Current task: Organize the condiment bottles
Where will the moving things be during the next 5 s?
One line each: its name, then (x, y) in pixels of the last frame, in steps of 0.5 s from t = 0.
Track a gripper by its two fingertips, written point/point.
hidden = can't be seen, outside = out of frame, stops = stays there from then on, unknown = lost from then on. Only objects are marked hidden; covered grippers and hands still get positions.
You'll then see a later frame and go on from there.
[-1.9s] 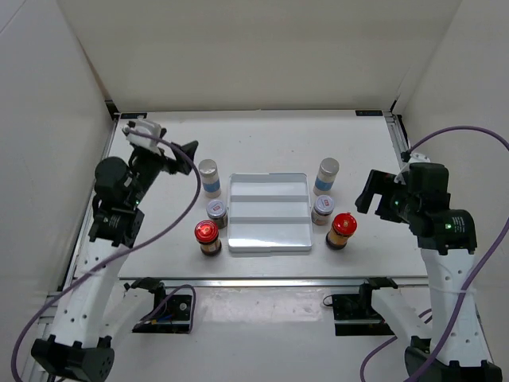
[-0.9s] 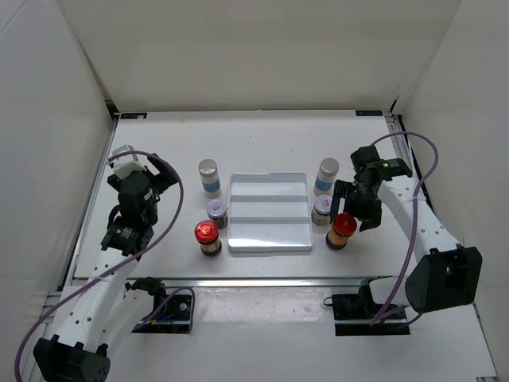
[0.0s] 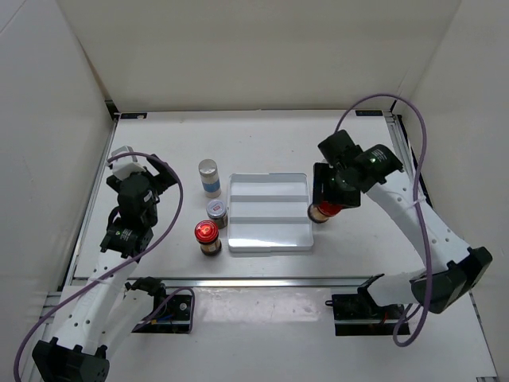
red-lidded sauce jar: (324, 208) (301, 223) (301, 227) stops
red-lidded sauce jar: (208, 238) (208, 238) (208, 238) (208, 238) (207, 238) (209, 235) (229, 226) (246, 222) stops
robot's left gripper: (139, 176)/(165, 163) (139, 177)/(165, 165) (157, 176)/(184, 168) (191, 214)/(216, 211) (195, 238)/(221, 235) (196, 236)/(218, 233) (212, 214)/(235, 213) (233, 218)/(256, 219) (235, 220)/(257, 221) (237, 212)/(264, 215) (178, 177)/(208, 181)
robot's right gripper: (316, 205)/(339, 206) (291, 220)/(313, 218) (289, 224)/(319, 222) (330, 201)/(365, 205) (348, 205)/(382, 213) (354, 207)/(388, 216) (355, 207)/(389, 216) (355, 208)/(390, 217) (355, 209)/(390, 217) (339, 211)/(372, 215) (316, 196)/(345, 200)

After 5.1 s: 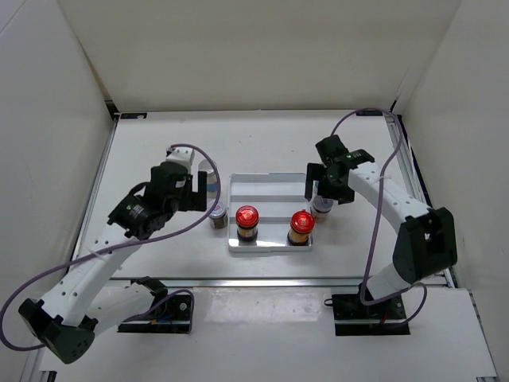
small white-lidded spice jar: (322, 210) (322, 209) (313, 202) (297, 196) (294, 201) stops
small white-lidded spice jar: (217, 213) (217, 213) (217, 213) (217, 213) (217, 213) (217, 213) (218, 211) (225, 192) (242, 200) stops
robot's left gripper: (174, 191)/(203, 194) (174, 201)/(203, 203) (176, 200)/(204, 202) (176, 201)/(205, 203) (190, 209)/(216, 213) (200, 211)/(225, 213) (207, 213)/(225, 214) (214, 189)/(234, 190) (233, 195)/(252, 197) (233, 200)/(252, 202) (235, 184)/(261, 188)
robot's right gripper: (310, 199)/(338, 202) (313, 202)/(332, 204) (307, 185)/(327, 186) (287, 197)/(305, 195) (286, 196)/(313, 195) (327, 183)/(361, 182) (350, 213)/(384, 214) (344, 213)/(377, 213) (344, 213)/(377, 213) (343, 214)/(377, 213) (339, 206)/(372, 206)

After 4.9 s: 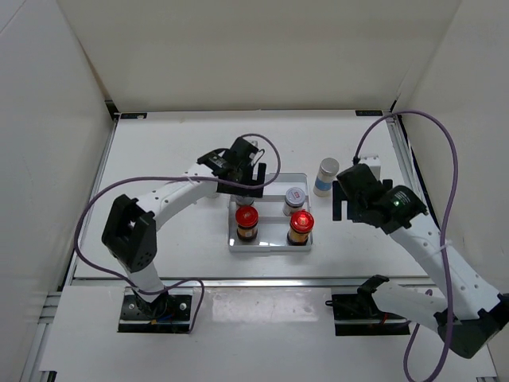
tall blue-labelled shaker: (326, 176) (326, 176) (326, 176) (320, 171) (297, 170) (293, 176) stops
tall blue-labelled shaker: (210, 178) (210, 178) (210, 178) (210, 178) (210, 178) (210, 178) (210, 178) (210, 178) (210, 177) (216, 176) (234, 173)
robot's left gripper: (233, 192)/(259, 196) (179, 170)/(208, 172) (171, 181)/(200, 183) (171, 181)/(200, 183) (171, 181)/(200, 183) (171, 181)/(200, 183) (174, 182)/(203, 184) (189, 170)/(216, 171) (199, 171)/(218, 171) (213, 151)/(232, 152) (227, 163)/(245, 166)
robot's right gripper: (342, 211)/(375, 211) (318, 168)/(348, 170) (317, 168)/(336, 170) (315, 157)/(334, 158) (289, 162)/(307, 161) (282, 173)/(308, 172) (335, 181)/(368, 181) (355, 213)/(389, 216) (354, 212)/(387, 215) stops

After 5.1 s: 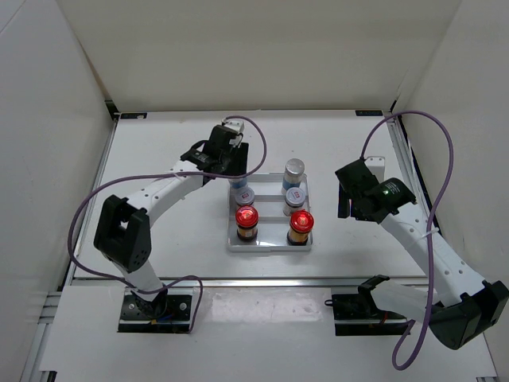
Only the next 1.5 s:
robot's left gripper: (227, 167)/(245, 170) (226, 163)/(251, 167) (165, 176)/(195, 176) (150, 201)/(180, 203)

